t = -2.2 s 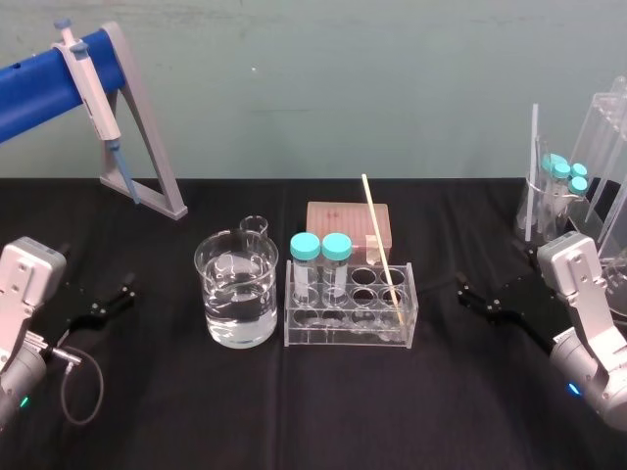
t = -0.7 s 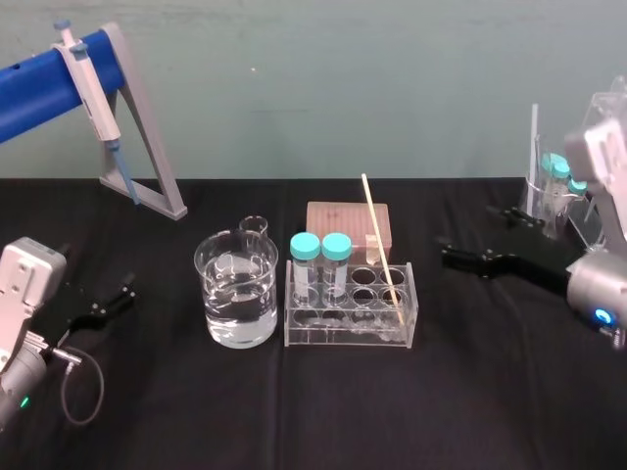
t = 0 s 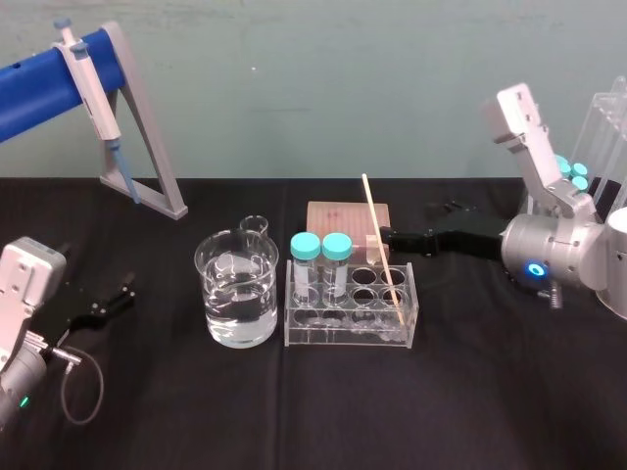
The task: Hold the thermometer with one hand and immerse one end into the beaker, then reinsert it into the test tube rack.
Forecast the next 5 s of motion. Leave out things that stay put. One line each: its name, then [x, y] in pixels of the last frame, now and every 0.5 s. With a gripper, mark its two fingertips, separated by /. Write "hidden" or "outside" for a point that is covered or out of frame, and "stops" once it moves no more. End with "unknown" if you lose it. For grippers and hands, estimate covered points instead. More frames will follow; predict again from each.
thin wooden stick (thermometer): [383, 250] [383, 250] [383, 250] [384, 248] [384, 247] [387, 221] [390, 187] [345, 149] [276, 159] [243, 191] [237, 209]
right gripper: [379, 233]/[428, 205] [360, 228]/[407, 203] [344, 237]/[388, 213] [352, 228]/[376, 214] [361, 219]/[364, 215] [365, 192]/[369, 188] [370, 157]/[375, 151] [322, 124]/[328, 116] [251, 134]/[256, 126] [218, 163]/[223, 156] [212, 179]/[217, 173]

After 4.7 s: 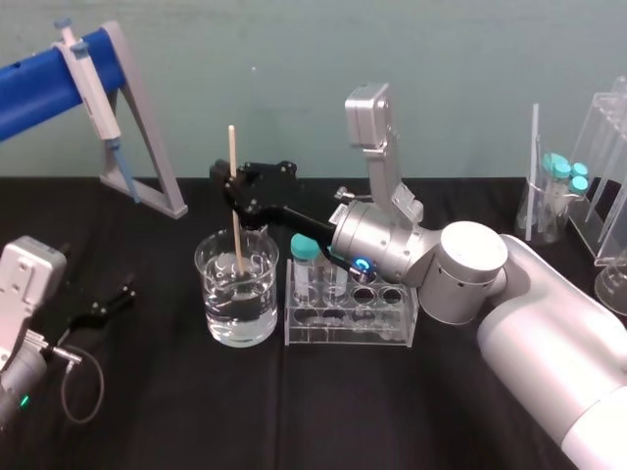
thin wooden stick (thermometer): [237, 203] [237, 212] [237, 222] [237, 230] stops
right gripper: [213, 173]/[218, 167] [212, 182]/[217, 177] [212, 191]/[217, 186] [212, 199]/[217, 194] stops

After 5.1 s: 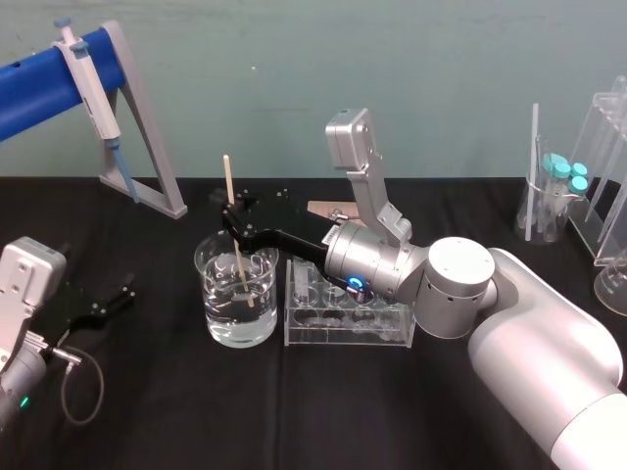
thin wooden stick (thermometer): [237, 230] [237, 230] [237, 230] [252, 171] [305, 174] [359, 177] [412, 179] [405, 196] [400, 207] [395, 213] [397, 214]
right gripper: [212, 199]/[217, 194] [212, 199]/[217, 194] [212, 199]/[217, 194] [229, 144]/[234, 136] [285, 146]/[291, 138] [342, 148]/[347, 141] [398, 150]/[404, 143] [389, 166]/[395, 160] [385, 176]/[390, 170] [381, 182]/[387, 177] [382, 182]/[388, 177]

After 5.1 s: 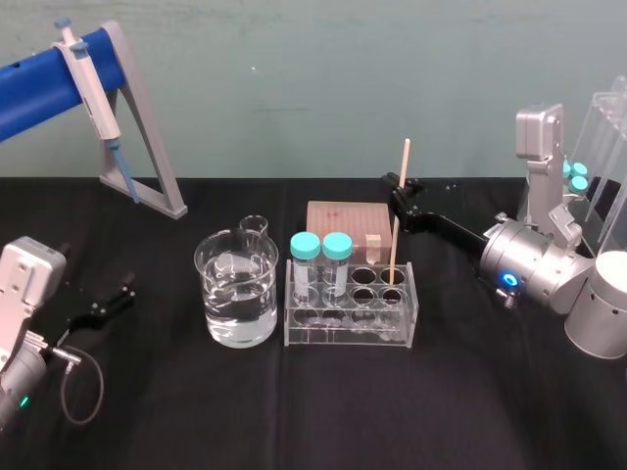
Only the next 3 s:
thin wooden stick (thermometer): [398, 213] [396, 229] [395, 238] [391, 241] [388, 245] stops
right gripper: [383, 182]/[389, 177] [379, 202]/[385, 196] [378, 211]/[384, 206] [374, 209]/[395, 197] [369, 207]/[406, 188] [381, 210]/[431, 189] [419, 222]/[476, 207]

